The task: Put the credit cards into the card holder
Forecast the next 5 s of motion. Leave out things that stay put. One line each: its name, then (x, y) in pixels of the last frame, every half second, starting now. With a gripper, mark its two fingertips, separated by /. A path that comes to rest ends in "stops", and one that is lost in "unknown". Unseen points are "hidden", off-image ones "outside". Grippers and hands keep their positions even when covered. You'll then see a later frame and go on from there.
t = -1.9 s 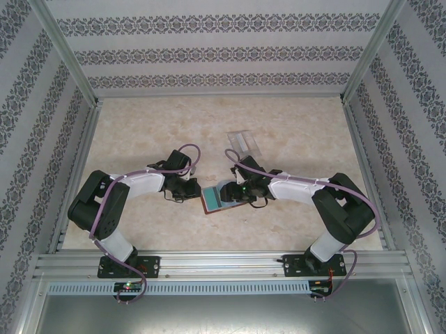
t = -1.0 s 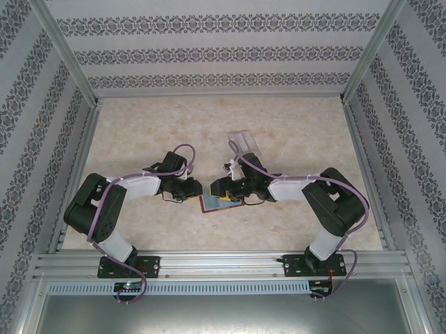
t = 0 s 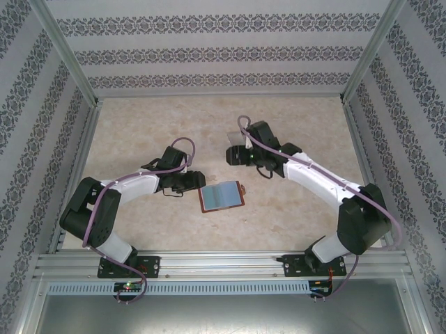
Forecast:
teal credit card with black stripe: hidden hidden hidden hidden hidden hidden (236, 168) (233, 176) (229, 186) (225, 196) (218, 197)
clear plastic card stand: (244, 145) (245, 145) (245, 145) (246, 145) (248, 143) (250, 141) (255, 141) stops
robot's left gripper: (193, 186)/(204, 184) (180, 181)/(200, 178) (176, 183)/(198, 180) (176, 183)/(197, 180) (176, 184)/(197, 182) (177, 184)/(198, 182) (181, 199)/(200, 196) (186, 200)/(202, 198) (188, 203)/(204, 201) stops
robot's right gripper: (231, 156)/(247, 156) (235, 144)/(256, 138) (241, 145)/(260, 139) (247, 143)/(261, 137) (251, 139)/(256, 136) (252, 137)/(252, 137) (244, 154)/(245, 154) (224, 188)/(225, 188) (230, 194)/(230, 194) (231, 196)/(232, 196) (226, 197)/(226, 197)

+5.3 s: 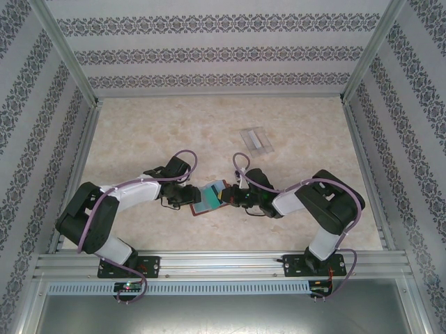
teal credit card with black stripe: (213, 197) (206, 197) stops
robot's right gripper: (219, 196)/(220, 196) (213, 196)/(214, 196) (209, 198)/(210, 199) (212, 198)/(216, 199) (213, 199)/(213, 199) (209, 201)/(209, 201) (211, 201)/(213, 201) (211, 202)/(211, 202) (217, 193)/(224, 193) (234, 192)/(246, 192) (237, 194)/(243, 194)

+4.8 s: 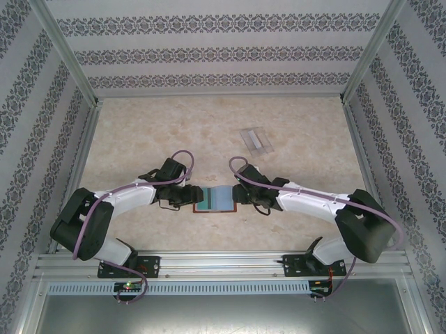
brown leather card holder: (215, 199) (215, 199) (215, 199) (215, 199) (219, 198) (223, 196) (225, 195) (230, 193) (241, 194) (246, 196) (247, 197)
teal credit card with black stripe: (203, 198) (203, 198) (203, 198) (203, 198) (207, 198) (212, 195) (221, 191) (229, 188) hidden hidden hidden
robot's left gripper: (191, 202)/(202, 199) (191, 203)/(202, 200) (191, 203)/(202, 200) (192, 203)/(203, 201) (197, 201)/(205, 199) (203, 197)/(209, 195) (211, 188)/(217, 186) (227, 188)/(233, 186) (236, 195)/(242, 194) (236, 198)/(242, 198) (234, 198)/(241, 199)
robot's right gripper: (237, 194)/(247, 194) (238, 193)/(241, 193) (237, 193)/(241, 193) (238, 192)/(240, 192) (236, 192)/(237, 192) (232, 193)/(232, 193) (230, 190)/(231, 190) (237, 191)/(237, 191) (253, 195)/(253, 195) (256, 195)/(256, 195) (257, 194)/(258, 195)

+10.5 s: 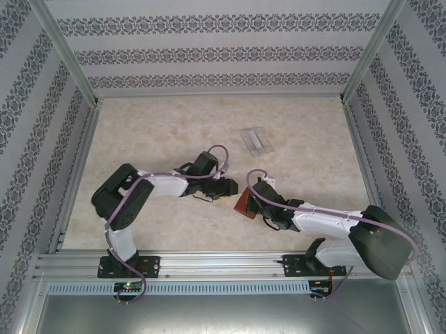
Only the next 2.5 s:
brown leather card holder: (248, 202) (238, 200) (231, 198) stops
robot's left gripper: (231, 194)/(238, 192) (175, 159)/(195, 154) (139, 159)/(165, 158) (130, 164)/(155, 165) (130, 162)/(153, 161) (130, 159)/(153, 159)
robot's right gripper: (250, 199)/(251, 199) (219, 191)/(228, 188) (269, 155)/(297, 152) (304, 175)/(330, 179) (294, 155)/(318, 156) (292, 152)/(316, 153)

